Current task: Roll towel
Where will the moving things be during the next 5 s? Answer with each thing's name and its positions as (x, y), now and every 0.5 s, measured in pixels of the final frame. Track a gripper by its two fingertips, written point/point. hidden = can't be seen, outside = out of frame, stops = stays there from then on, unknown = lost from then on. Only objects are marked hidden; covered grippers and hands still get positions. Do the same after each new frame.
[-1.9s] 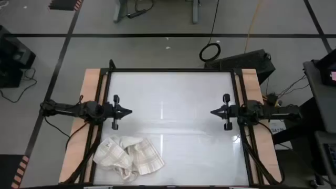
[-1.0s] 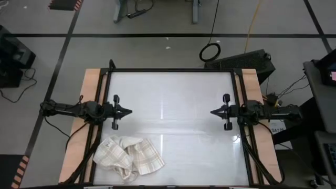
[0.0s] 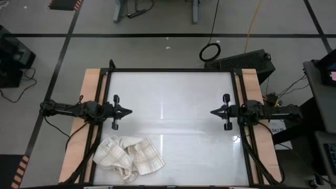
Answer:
robot's right gripper: (210, 112)/(210, 112) (210, 112)/(210, 112) (210, 112)/(210, 112) (210, 112)/(210, 112) (210, 112)/(210, 112) (210, 112)/(210, 112) (211, 111)/(211, 111) (217, 106)/(217, 106) (215, 100)/(215, 100) (206, 99)/(206, 99) (200, 104)/(200, 104)

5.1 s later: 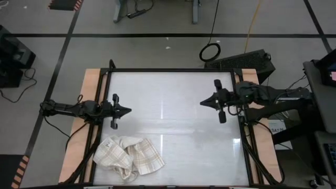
cream plaid towel: (128, 157) (128, 157) (128, 157) (128, 157) (128, 157) (128, 157) (128, 157) (133, 156) (144, 154) (151, 154) (153, 154)
robot's left gripper: (132, 110)/(132, 111) (127, 104)/(127, 105) (134, 101)/(134, 102) (140, 125)/(140, 126) (134, 134)/(133, 134) (125, 143)/(125, 144) (127, 144)/(127, 145) (131, 141)/(131, 142) (138, 143)/(138, 144) (137, 146)/(137, 151) (135, 149)/(134, 150)
robot's right gripper: (199, 104)/(199, 104) (195, 106)/(195, 106) (189, 111)/(189, 111) (180, 119)/(180, 119) (160, 141)/(160, 137) (147, 152)/(147, 143) (151, 148)/(151, 142) (153, 144)/(153, 143) (170, 141)/(170, 140) (180, 144)/(180, 144) (182, 142)/(182, 142)

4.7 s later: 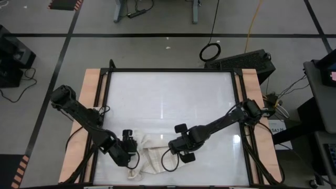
cream plaid towel: (153, 155) (154, 154) (154, 153) (154, 152) (155, 152) (156, 150) (158, 146) (160, 145) (160, 145) (161, 144) (164, 142)
robot's left gripper: (136, 145)/(135, 154) (136, 143)/(136, 144) (137, 136)/(137, 137) (138, 155)/(136, 163) (135, 158)/(135, 158) (138, 141)/(138, 141) (140, 121)/(140, 122) (140, 119)/(141, 119) (140, 118)/(141, 119) (139, 116)/(143, 126) (150, 125)/(154, 137)
robot's right gripper: (180, 145)/(180, 145) (185, 141)/(185, 141) (188, 141)/(188, 136) (156, 146)/(155, 137) (154, 141)/(153, 137) (158, 130)/(157, 125) (159, 152)/(159, 140) (157, 150)/(159, 140) (155, 145)/(155, 144) (160, 131)/(160, 131) (164, 118)/(164, 118)

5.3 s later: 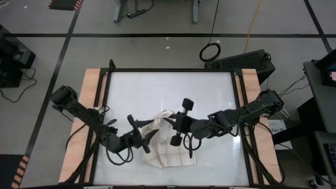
cream plaid towel: (166, 141) (166, 139) (164, 139) (164, 139) (164, 141) (164, 142) (172, 135) (172, 139) (172, 139) (171, 138) (167, 139)
robot's left gripper: (155, 120)/(159, 129) (150, 114)/(150, 114) (149, 113)/(149, 113) (151, 117)/(151, 117) (153, 114)/(153, 114) (151, 117)/(154, 125) (152, 113)/(156, 123) (167, 110)/(170, 122) (173, 105)/(175, 110) (167, 101)/(167, 101) (149, 111)/(149, 111)
robot's right gripper: (163, 116)/(164, 116) (172, 121)/(174, 116) (166, 135)/(168, 125) (162, 123)/(163, 119) (159, 125)/(159, 124) (166, 116)/(167, 116) (182, 97)/(182, 97) (175, 102)/(175, 102) (174, 102)/(174, 102) (181, 110)/(183, 105) (176, 130)/(179, 120)

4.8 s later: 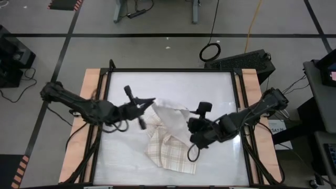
cream plaid towel: (170, 136) (163, 142) (162, 142) (161, 143) (161, 144) (161, 144) (161, 144) (161, 144) (161, 143) (160, 129) (163, 108)
robot's left gripper: (156, 100)/(156, 100) (142, 118)/(142, 118) (140, 123)/(140, 124) (143, 115)/(143, 116) (142, 124)/(142, 124) (141, 126)/(141, 127) (141, 126)/(141, 127) (141, 126)/(141, 127) (141, 126)/(141, 126) (142, 102)/(142, 103) (117, 54)/(117, 55)
robot's right gripper: (187, 122)/(190, 112) (169, 128)/(172, 118) (173, 120)/(174, 113) (161, 138)/(161, 131) (160, 152)/(159, 144) (178, 135)/(177, 128) (174, 126)/(174, 118) (171, 123)/(171, 117) (171, 118)/(172, 117) (178, 103)/(178, 103) (204, 60)/(204, 60)

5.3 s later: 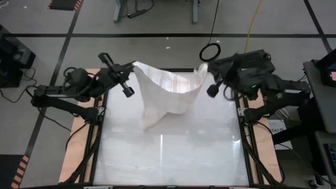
cream plaid towel: (168, 92) (166, 98) (166, 104) (166, 108) (161, 104) (159, 105) (160, 108) stops
robot's left gripper: (137, 61)/(137, 62) (144, 71)/(144, 71) (144, 81)/(144, 81) (147, 83)/(147, 83) (140, 66)/(140, 67) (151, 78)/(151, 79) (154, 91)/(154, 91) (155, 101)/(155, 101) (155, 100)/(155, 100) (155, 100)/(155, 100) (151, 101)/(151, 101)
robot's right gripper: (206, 67)/(206, 67) (198, 86)/(198, 86) (208, 84)/(208, 84) (192, 103)/(192, 103) (190, 121)/(191, 119) (181, 121)/(185, 114) (165, 116)/(169, 109) (163, 119)/(168, 112) (162, 118)/(166, 111) (156, 110)/(160, 106) (166, 107)/(166, 107)

